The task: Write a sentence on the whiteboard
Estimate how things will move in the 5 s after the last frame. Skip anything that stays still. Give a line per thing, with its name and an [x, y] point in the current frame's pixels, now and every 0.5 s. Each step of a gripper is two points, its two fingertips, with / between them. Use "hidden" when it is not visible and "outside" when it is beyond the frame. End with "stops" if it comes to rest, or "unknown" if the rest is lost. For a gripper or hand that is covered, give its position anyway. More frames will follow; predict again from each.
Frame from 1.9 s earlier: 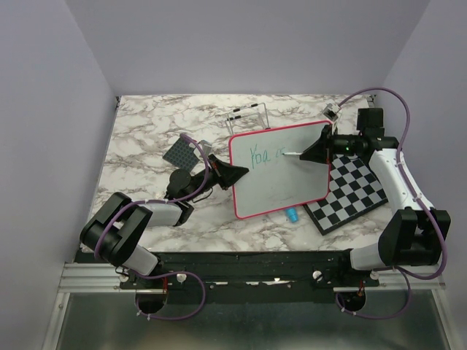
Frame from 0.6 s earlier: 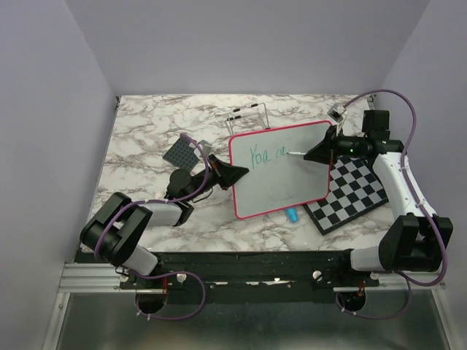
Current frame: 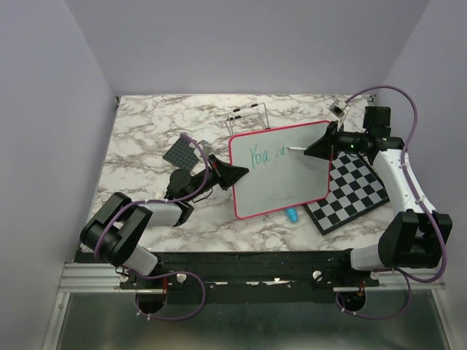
white marker pen: [299, 149] [299, 155] [299, 152] [302, 147] [306, 147] [311, 147] [314, 151] stops
robot's right gripper: [306, 151]/[306, 150] [306, 155]/[306, 154] [306, 155]/[306, 155] [308, 149]/[308, 148] [309, 156]/[309, 156] [317, 149]/[318, 149] [321, 153]/[322, 152] stops

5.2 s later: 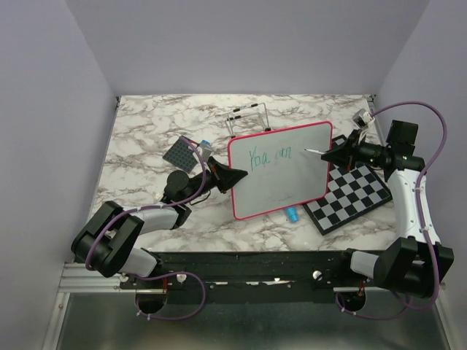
robot's right gripper: [323, 155]/[324, 154] [324, 155]/[325, 154] [323, 153]/[324, 152] [318, 151]/[319, 150] [314, 151]/[315, 151] [313, 156]/[314, 155] [316, 154]/[317, 154] [318, 148]/[318, 147] [323, 155]/[323, 154] [324, 151]/[324, 150] [321, 149]/[322, 149]

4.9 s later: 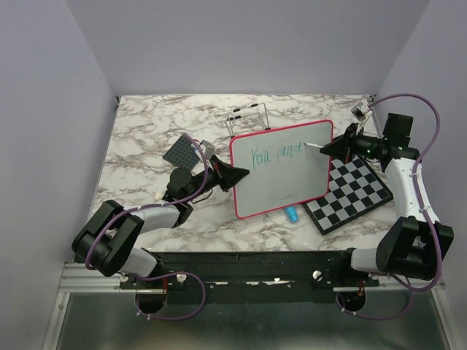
white marker pen: [316, 146] [314, 151] [320, 146] [321, 138] [319, 147] [319, 150] [320, 144] [323, 143] [323, 150] [328, 146] [327, 147]
robot's right gripper: [322, 149]/[322, 148] [321, 153]/[321, 153] [326, 149]/[326, 148] [327, 140]/[328, 140] [325, 151]/[325, 151] [325, 152]/[326, 151] [326, 147]/[327, 146] [328, 146]/[329, 145] [330, 153]/[331, 152] stops

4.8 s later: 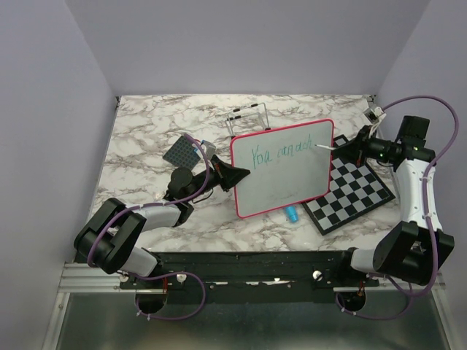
robot's right gripper: [333, 151]/[334, 150] [334, 151]/[334, 150] [336, 147]/[337, 147] [335, 142]/[335, 141] [331, 141]/[332, 141] [329, 148]/[330, 147] [330, 147]/[331, 147] [330, 152]/[331, 151] [332, 151]/[332, 151] [334, 148]/[335, 147] [336, 142]/[337, 142]

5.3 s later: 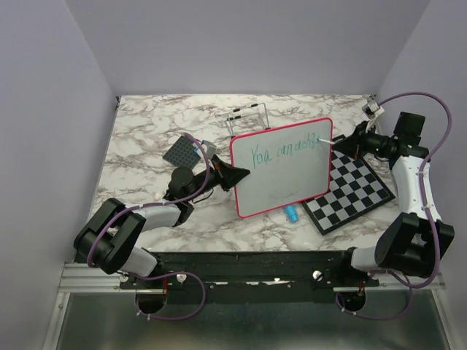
white marker pen: [329, 142] [329, 150] [335, 143] [335, 140] [334, 143] [333, 148] [337, 136] [329, 147] [321, 157] [327, 151] [333, 145]
robot's right gripper: [334, 145]/[335, 145] [335, 153]/[335, 153] [341, 143]/[342, 143] [340, 143]/[341, 143] [339, 148]/[339, 147] [338, 151]/[339, 151] [342, 139]/[343, 139] [334, 153]/[335, 153] [329, 160]/[329, 160] [336, 151]/[336, 150] [342, 146]/[343, 146]

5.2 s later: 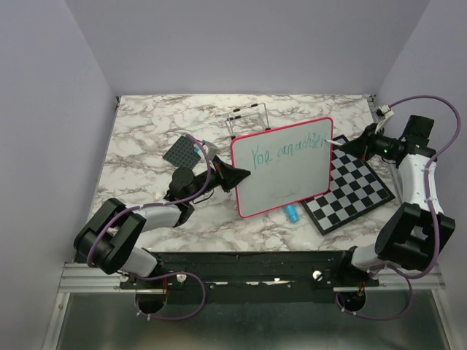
white marker pen: [336, 143] [339, 141] [340, 136] [337, 141] [334, 145] [331, 147] [325, 151] [303, 165] [296, 170] [293, 170] [283, 171]
robot's right gripper: [342, 146]/[342, 146] [343, 145]/[344, 144] [346, 139]/[347, 138] [343, 143]/[344, 142] [342, 148]/[343, 147] [344, 147]/[345, 146] [329, 155]/[330, 154] [306, 168]/[306, 167] [304, 172]/[304, 171] [301, 171]/[302, 170] [290, 172]/[291, 170]

